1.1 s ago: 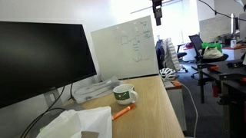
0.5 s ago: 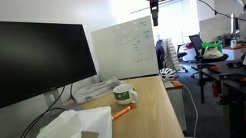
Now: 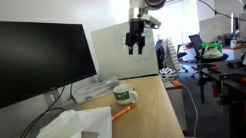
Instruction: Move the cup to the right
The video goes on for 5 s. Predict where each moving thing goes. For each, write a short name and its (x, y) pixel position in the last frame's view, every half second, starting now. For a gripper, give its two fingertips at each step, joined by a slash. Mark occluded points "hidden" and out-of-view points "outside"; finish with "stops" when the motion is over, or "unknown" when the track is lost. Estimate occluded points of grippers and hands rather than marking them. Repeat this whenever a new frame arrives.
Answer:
white and green cup: (125, 94) (125, 94) (125, 94) (125, 94) (125, 95) (127, 87) (139, 76) (146, 79) (147, 83) stops
gripper: (139, 55)/(131, 55) (133, 76)/(124, 80) (134, 85)/(125, 91) (134, 90)/(131, 92) (132, 92)/(131, 92) (134, 86)/(133, 87) (146, 75)/(145, 75) (154, 76)/(153, 77) (155, 80)/(154, 81) (153, 82)/(153, 82) (154, 82)/(153, 82)

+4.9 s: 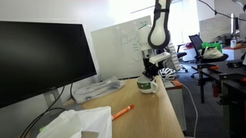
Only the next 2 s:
gripper: (154, 82)/(153, 83) (155, 80)/(154, 80) (156, 80)/(155, 81) (155, 78)/(149, 80) (153, 65)/(143, 68)

